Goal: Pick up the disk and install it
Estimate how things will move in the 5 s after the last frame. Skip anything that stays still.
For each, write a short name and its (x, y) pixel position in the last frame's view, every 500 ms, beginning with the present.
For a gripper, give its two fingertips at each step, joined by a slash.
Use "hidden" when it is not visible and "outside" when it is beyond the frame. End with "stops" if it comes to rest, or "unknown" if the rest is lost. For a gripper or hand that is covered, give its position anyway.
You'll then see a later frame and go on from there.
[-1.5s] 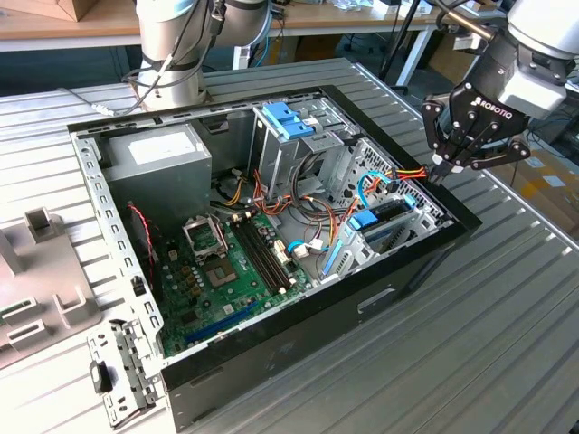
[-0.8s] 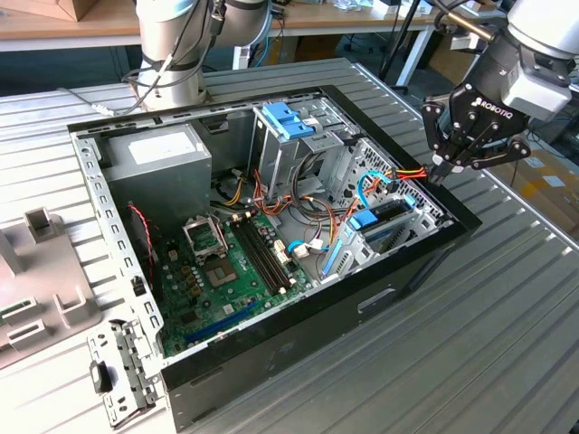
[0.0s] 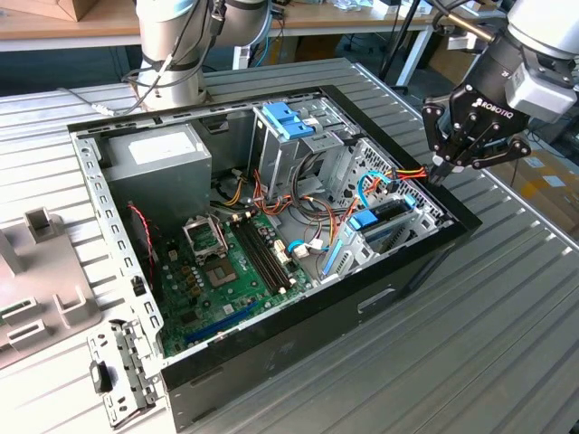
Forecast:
gripper: (438, 176)/(439, 176) (438, 176)/(439, 176) (437, 176)/(440, 176) (434, 170)/(457, 177) (436, 169)/(459, 176) (439, 168)/(462, 175) (442, 167)/(464, 173) (445, 165)/(467, 172) (447, 165)/(469, 171) stops

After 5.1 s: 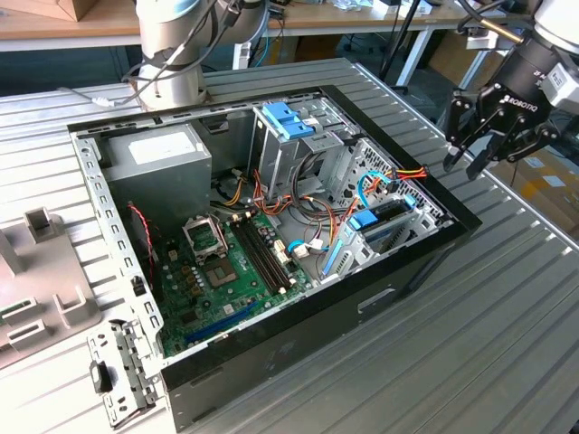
gripper: (451, 163)/(474, 169) (454, 162)/(476, 168) (456, 161)/(478, 167) (458, 160)/(480, 166) (460, 159)/(482, 165) (463, 158)/(484, 164) (460, 159)/(481, 165) (450, 161)/(472, 168) (444, 161)/(466, 168) (432, 161)/(453, 167) (427, 163)/(447, 167)

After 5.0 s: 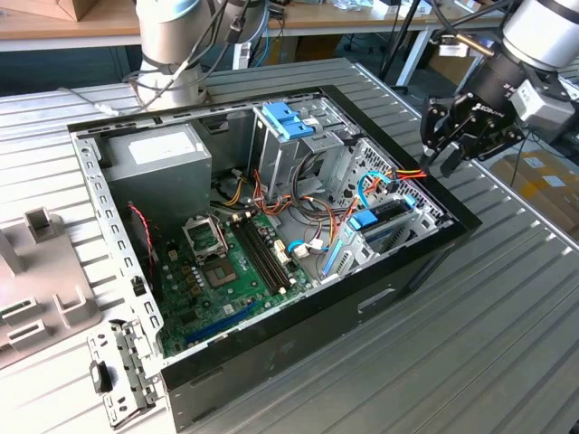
gripper: (427, 163)/(447, 167) (422, 163)/(442, 168) (422, 164)/(442, 168) (422, 165)/(442, 169) (428, 167)/(435, 169) (430, 168)/(434, 169) stops

